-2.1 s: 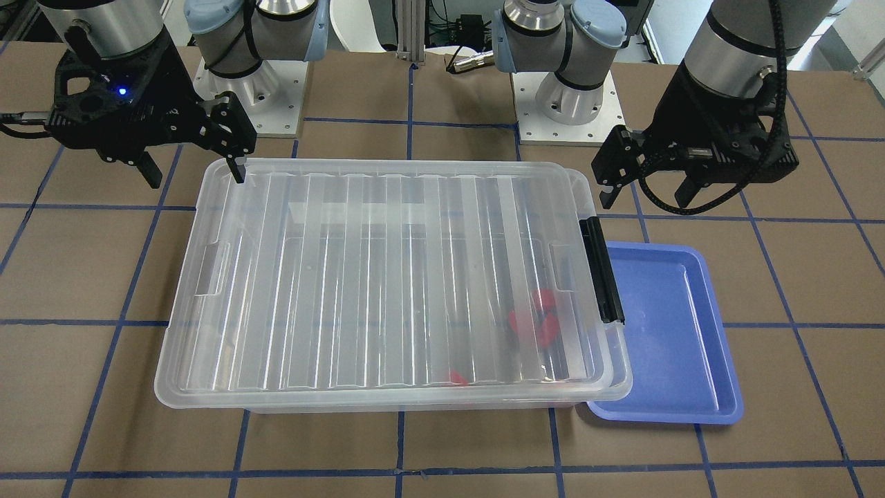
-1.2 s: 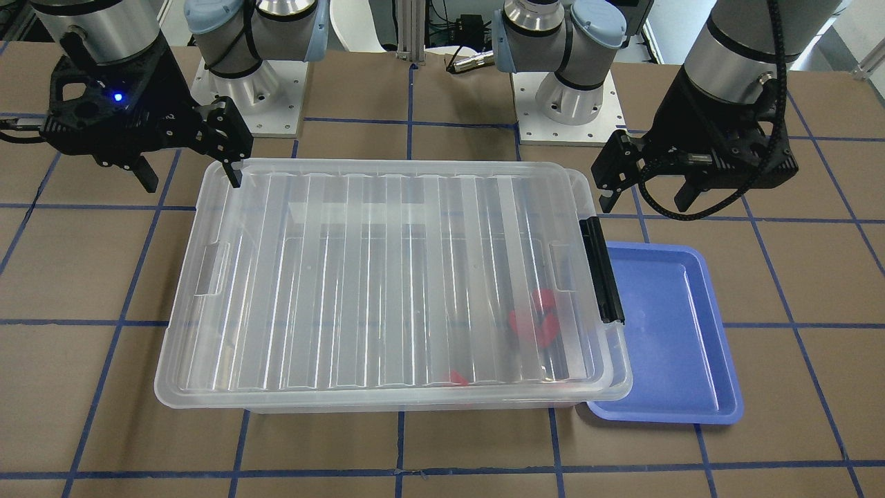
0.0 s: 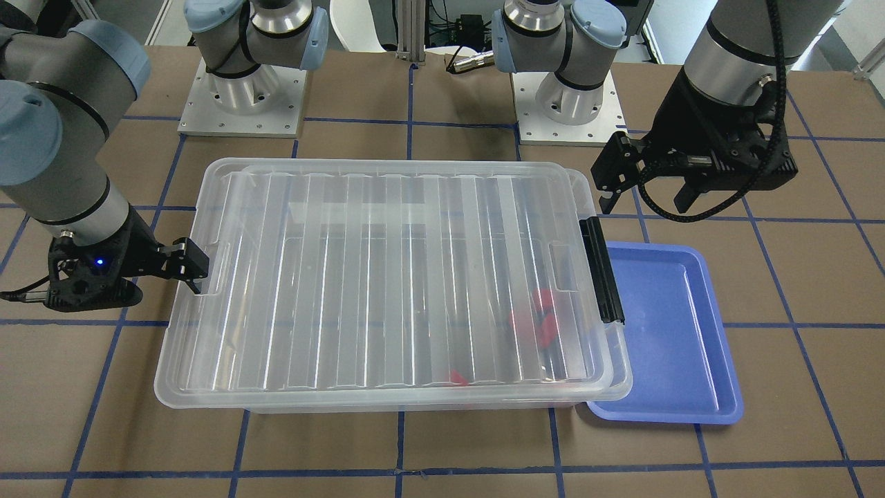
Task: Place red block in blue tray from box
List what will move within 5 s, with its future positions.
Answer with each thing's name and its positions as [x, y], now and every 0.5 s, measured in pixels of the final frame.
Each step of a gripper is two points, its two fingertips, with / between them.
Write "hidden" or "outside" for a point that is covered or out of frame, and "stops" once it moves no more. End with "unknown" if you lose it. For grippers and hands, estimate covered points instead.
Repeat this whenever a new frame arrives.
clear plastic box lid: [386, 281] [350, 281] [316, 280] [287, 279] [265, 278] [250, 277] stops
robot's left gripper: [674, 208]/[608, 208] [674, 209]/[607, 209] [674, 209]/[607, 209] [673, 210]/[607, 210] [673, 211]/[606, 211] [672, 211]/[606, 211] [638, 215]/[574, 218] [588, 267]/[533, 276] [561, 275]/[514, 290] [546, 282]/[500, 297] [541, 291]/[496, 306]
robot's right gripper: [196, 288]/[131, 295] [157, 293]/[91, 298] [112, 293]/[45, 297] [71, 289]/[5, 289] [47, 284]/outside [46, 283]/outside [37, 271]/outside [27, 193]/outside [48, 162]/outside [181, 179]/[101, 177] [229, 189]/[151, 187]

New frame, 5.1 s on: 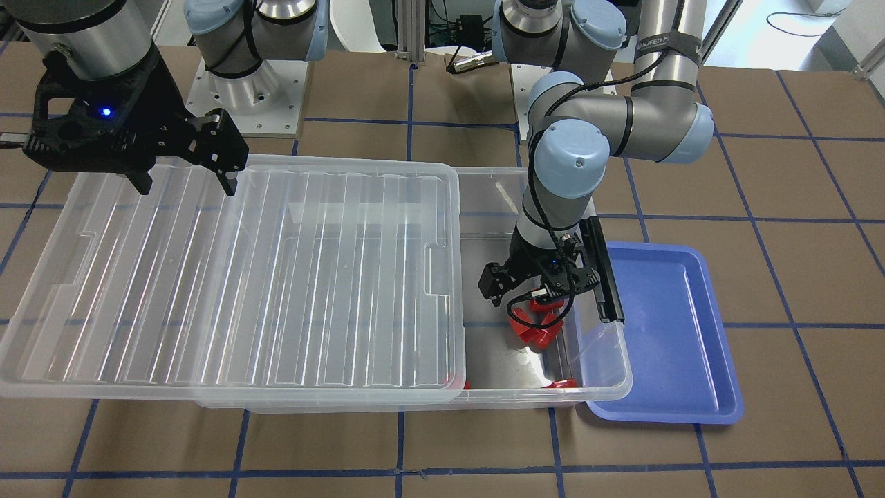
red block: [523, 325] [523, 325] [523, 325] [523, 325] [523, 325] [526, 326] [529, 328] [556, 306] [584, 282] [613, 258] [679, 269]
robot's left gripper: [541, 293]/[495, 308] [542, 303]/[495, 317] [543, 308]/[497, 321] [541, 317]/[495, 329] [542, 324]/[497, 336] [543, 328]/[505, 339] [535, 333]/[517, 338] [541, 332]/[522, 337] [559, 296]/[539, 302] [608, 252]/[585, 258] [700, 276]/[680, 278]

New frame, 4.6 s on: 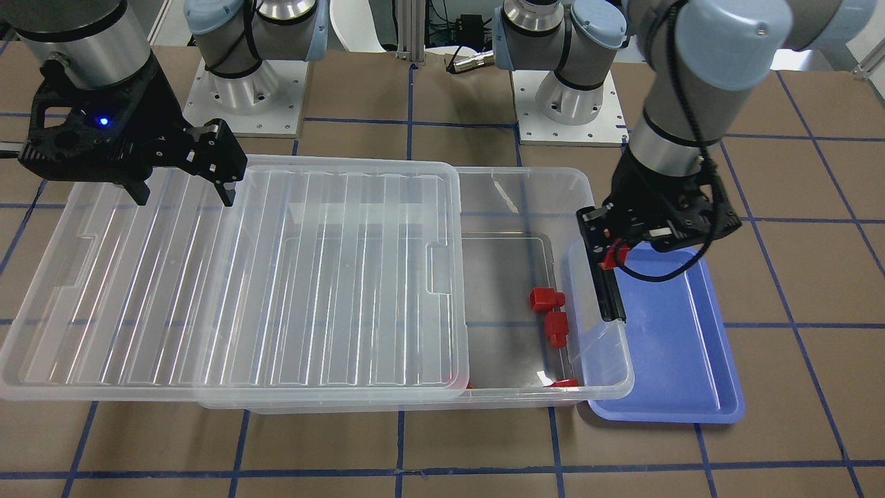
red block: [617, 255] [688, 271] [673, 291] [647, 312] stops
robot's left gripper: [627, 255]/[604, 260] [702, 280]/[682, 281] [675, 306]/[656, 306] [689, 313]/[655, 312] [726, 271]/[674, 268] [680, 215]/[616, 215] [669, 200]/[603, 201] stops
robot's right gripper: [228, 201]/[149, 199] [228, 200]/[150, 199] [228, 200]/[149, 198] [227, 198]/[148, 196] [227, 198]/[148, 197] [185, 209]/[103, 210] outside outside [23, 263]/outside [38, 258]/outside [64, 260]/[2, 268]

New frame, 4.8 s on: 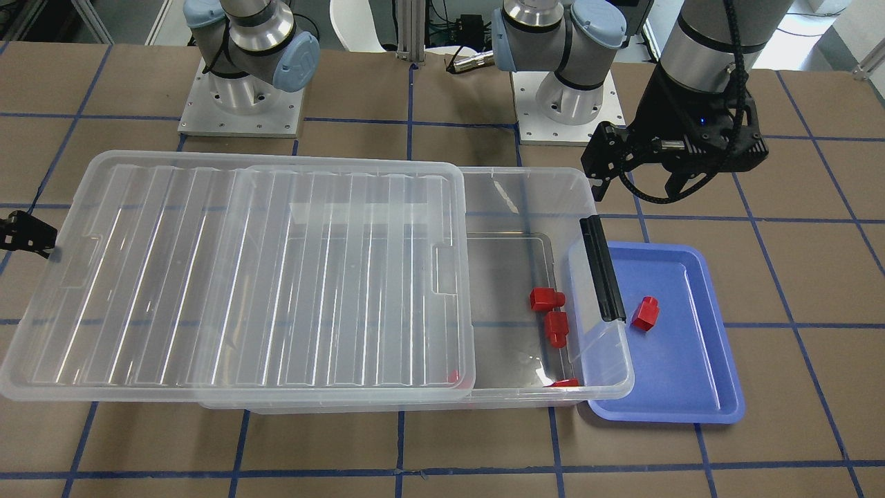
clear plastic box lid: [257, 277] [294, 278] [331, 280] [364, 281] [385, 281] [397, 281] stops
robot's right gripper: [54, 258]/outside [85, 265]/[23, 273] [122, 273]/[60, 279] [162, 277]/[101, 281] [184, 278]/[122, 281] [186, 283]/[123, 287] [136, 277]/[62, 280] [159, 197]/[79, 199] [241, 180]/[164, 183] stops

